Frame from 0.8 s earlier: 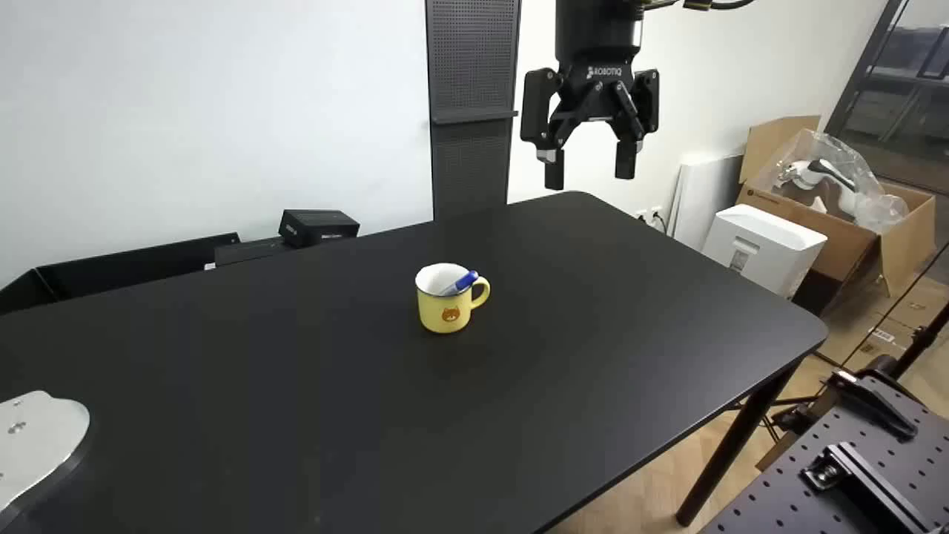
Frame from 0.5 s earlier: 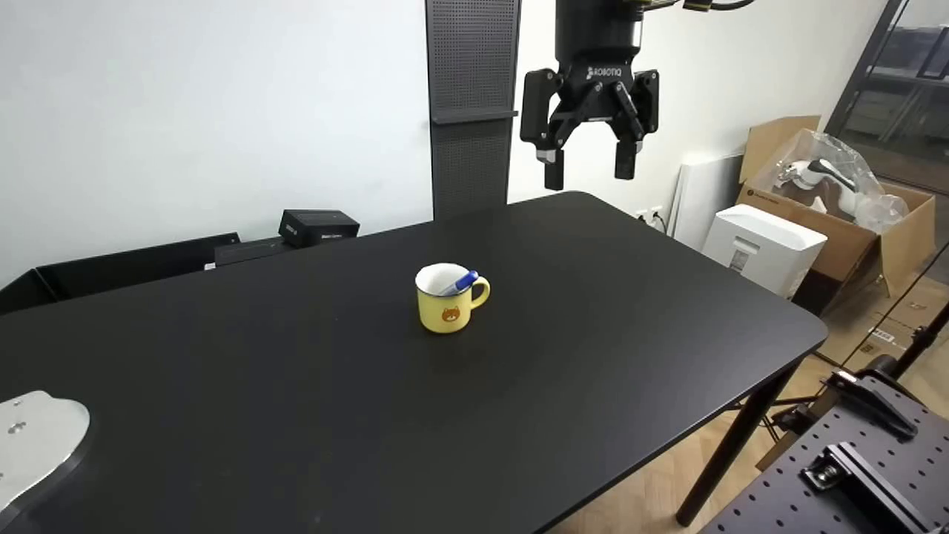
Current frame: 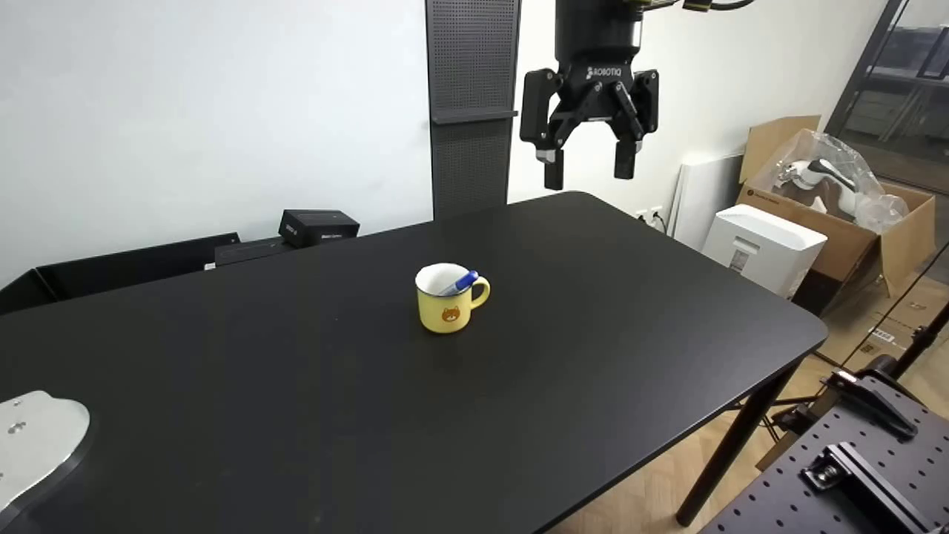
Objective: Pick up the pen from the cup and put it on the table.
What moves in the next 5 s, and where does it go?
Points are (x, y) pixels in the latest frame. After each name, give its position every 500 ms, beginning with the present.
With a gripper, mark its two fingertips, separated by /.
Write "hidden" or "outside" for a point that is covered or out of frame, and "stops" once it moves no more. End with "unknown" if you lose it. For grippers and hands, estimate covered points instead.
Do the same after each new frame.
pen with blue cap: (457, 288) (457, 288) (457, 288) (457, 288) (457, 288) (457, 288) (456, 288) (455, 289) (454, 289) (449, 265) (442, 231)
gripper: (620, 178)/(555, 188) (587, 150)/(536, 170) (527, 181)/(490, 209) (495, 208)/(468, 239) (479, 213)/(459, 245) (482, 236)/(472, 267) (486, 253)/(479, 285) (481, 271)/(478, 292) (477, 280)/(475, 287) (471, 273)/(471, 280) (457, 223)/(456, 230)

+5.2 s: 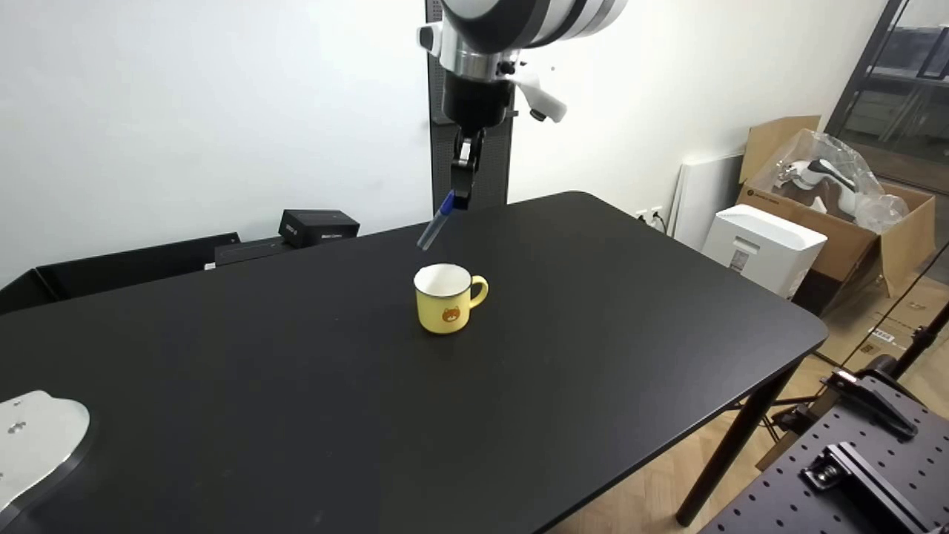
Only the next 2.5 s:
pen with blue cap: (439, 218) (476, 182) (501, 205) (500, 239) (486, 244) (476, 243)
gripper: (462, 199)/(460, 206) (505, 165)/(502, 172) (527, 191)/(524, 197) (525, 229)/(521, 234) (505, 229)/(501, 235) (498, 238)/(494, 244)

